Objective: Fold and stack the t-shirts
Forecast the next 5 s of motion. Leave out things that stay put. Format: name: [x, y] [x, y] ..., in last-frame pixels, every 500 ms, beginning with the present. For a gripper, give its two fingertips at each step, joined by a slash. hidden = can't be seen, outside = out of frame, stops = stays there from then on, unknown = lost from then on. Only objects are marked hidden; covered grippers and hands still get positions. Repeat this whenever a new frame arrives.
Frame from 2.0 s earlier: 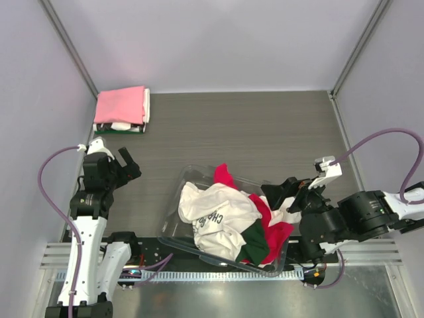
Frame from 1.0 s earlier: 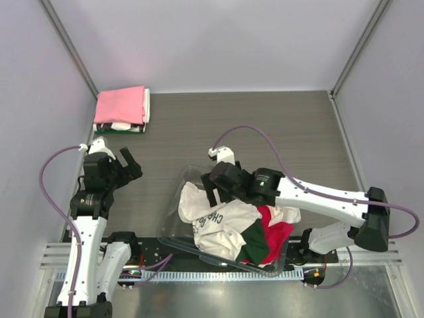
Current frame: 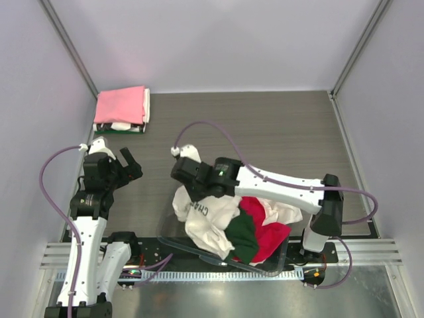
white and green printed t-shirt: [216, 221] [252, 128] [296, 143] [309, 159] stops
clear plastic bin: [226, 219] [226, 219] [226, 219] [226, 219] [226, 219] [226, 219] [198, 201] [141, 187] [109, 193] [105, 194] [116, 191]
red t-shirt: [238, 220] [235, 220] [235, 220] [235, 220] [235, 220] [235, 220] [209, 204] [155, 194] [123, 197] [120, 198] [130, 194]
cream t-shirt: [260, 215] [260, 215] [260, 215] [260, 215] [260, 215] [260, 215] [228, 199] [172, 185] [138, 187] [135, 187] [147, 178]
robot's left gripper: [117, 176]/[140, 166] [117, 176]/[140, 166] [117, 176]/[140, 166] [143, 174]/[164, 169] [143, 173]/[164, 170] [142, 173]/[163, 169] [139, 172]/[160, 166] [126, 156]/[150, 150] [123, 167]/[147, 160] [118, 168]/[142, 161] [125, 175]/[147, 165]
robot's right gripper: [193, 193]/[195, 192] [260, 84]/[263, 84] [272, 139]/[297, 143] [247, 185]/[269, 186] [256, 191]/[281, 190] [280, 199]/[303, 209] [262, 197]/[265, 198] [197, 169]/[200, 169] [157, 172]/[159, 172] [155, 177]/[160, 179] [181, 177]/[199, 180]

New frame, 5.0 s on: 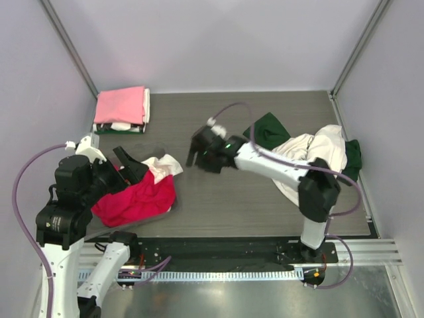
white and green printed t-shirt: [309, 159] [309, 159] [309, 159] [309, 159] [307, 158] [284, 144] [224, 80] [205, 132] [211, 154] stops
clear plastic bin: [117, 191] [118, 191] [116, 192] [107, 195] stops
red t-shirt: [131, 193] [133, 192] [131, 193] [122, 195] stops
cream t-shirt: [148, 178] [149, 177] [147, 178] [140, 184] stops
robot's left gripper: [126, 175]/[148, 165] [146, 179]/[165, 169] [188, 169]/[207, 161] [159, 182]/[179, 172] [156, 189]/[176, 179] [157, 181]/[177, 171] [152, 178]/[172, 168] [160, 185]/[179, 175] [184, 187]/[199, 182] [190, 180]/[203, 175] [189, 174]/[199, 171]
robot's right gripper: [187, 166]/[205, 171] [231, 142]/[248, 145] [238, 140]/[254, 142] [238, 126]/[253, 127] [246, 135]/[246, 135] [215, 87]/[215, 87] [307, 73]/[307, 73] [303, 170]/[303, 170] [315, 178]/[315, 178] [304, 175]/[304, 175] [299, 175]/[299, 175]

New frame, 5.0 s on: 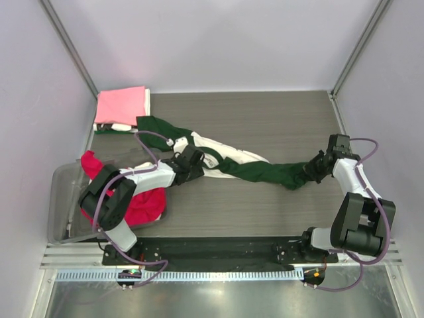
white and green printed t-shirt: [212, 154] [213, 155] [218, 145] [229, 131] [254, 146] [276, 179] [246, 148] [246, 157] stops
robot's left gripper: [189, 175]/[199, 171] [197, 170]/[197, 170] [184, 117]/[184, 117] [161, 90]/[161, 90] [132, 106]/[132, 106] [145, 94]/[146, 94] [174, 107]/[178, 104] [179, 141]/[197, 133] [185, 182]/[201, 177] [193, 197]/[195, 196] [193, 198]/[193, 198]
robot's right gripper: [299, 175]/[299, 175] [297, 175]/[297, 175] [297, 128]/[297, 129] [329, 90]/[329, 91] [399, 94]/[399, 94] outside [285, 80]/[304, 88] [293, 100]/[314, 109] [291, 134]/[305, 141] [290, 146]/[299, 150] [291, 151]/[291, 151]

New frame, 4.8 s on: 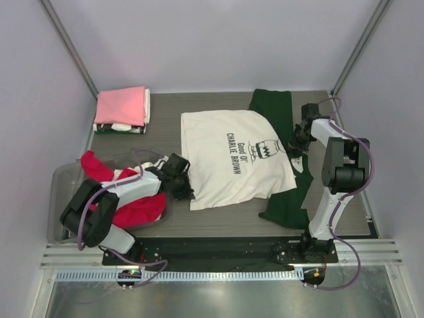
white and green printed t-shirt: [246, 158] [246, 153] [245, 150] [245, 150] [245, 150] [245, 150] [245, 150] [245, 150] [242, 148] [239, 151] [238, 153]
robot's left gripper: [193, 197]/[194, 197] [186, 196]/[186, 196] [179, 191]/[179, 191] [170, 187]/[191, 179] [185, 202]/[207, 196] [187, 203]/[206, 197] [181, 203]/[202, 195] [184, 205]/[203, 197] [193, 200]/[193, 200] [184, 195]/[184, 195] [183, 208]/[183, 208]
robot's right gripper: [290, 152]/[291, 153] [303, 120]/[303, 120] [308, 121]/[310, 122] [305, 135]/[322, 145] [292, 187]/[306, 199] [292, 196]/[292, 196] [301, 175]/[315, 187] [295, 198]/[305, 208] [300, 193]/[300, 193] [317, 174]/[317, 174] [313, 192]/[313, 192]

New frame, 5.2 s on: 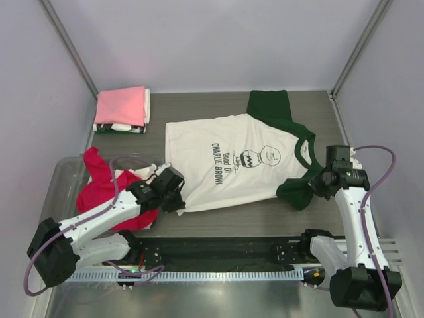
white and green printed t-shirt: [238, 154] [244, 146] [244, 144] [244, 143] [247, 144] [256, 147] [257, 148] [255, 151] [253, 154] stops
clear plastic bin: [100, 195] [100, 195] [100, 195] [100, 195] [100, 195] [100, 195] [100, 195] [100, 195] [108, 195] [115, 194] [112, 194]
red t-shirt: [117, 196] [117, 196] [117, 196] [117, 196] [117, 196] [117, 196] [117, 196] [117, 196] [124, 195] [131, 195] [128, 195]
cream t-shirt: [134, 187] [134, 187] [134, 187] [134, 187] [134, 187] [134, 187] [134, 187] [134, 187] [142, 187] [149, 187] [146, 187]
robot's left gripper: [183, 206]/[183, 206] [185, 176]/[185, 176] [178, 155]/[185, 153] [181, 183]/[194, 178] [180, 187]/[200, 179] [178, 189]/[197, 181] [186, 181]/[191, 179] [174, 171]/[178, 169] [168, 195]/[190, 187] [172, 188]/[194, 181] [198, 192]/[218, 190]
robot's right gripper: [313, 190]/[313, 190] [308, 155]/[308, 155] [296, 130]/[313, 141] [309, 172]/[317, 186] [312, 171]/[312, 171] [329, 181]/[329, 181] stops

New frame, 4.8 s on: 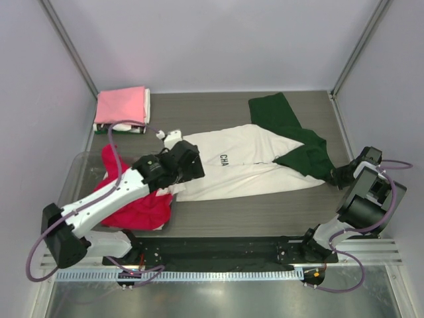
white and green printed t-shirt: [253, 154] [253, 154] [253, 154] [253, 152] [251, 142] [248, 119] [254, 148] [254, 165] [255, 169] [255, 170] [263, 165]
clear plastic bin: [115, 194] [108, 194] [101, 194] stops
red t-shirt: [131, 195] [124, 195] [117, 195] stops
cream t-shirt: [149, 187] [142, 187] [135, 186] stops
robot's left gripper: [180, 176]/[202, 171] [179, 192]/[200, 187] [178, 198]/[197, 192] [177, 201]/[195, 196] [193, 169]/[194, 169] [184, 114]/[184, 114] [175, 190]/[175, 190] [181, 197]/[183, 196] [170, 180]/[187, 171] [170, 169]/[189, 161] [188, 165]/[205, 159]
robot's right gripper: [327, 179]/[327, 179] [326, 179]/[326, 179] [325, 178]/[325, 178] [325, 178]/[325, 178] [320, 163]/[320, 163] [349, 108]/[349, 108] [329, 184]/[329, 184] [333, 188]/[337, 204] [316, 159]/[324, 179] [269, 132]/[282, 144] [280, 133]/[292, 145]

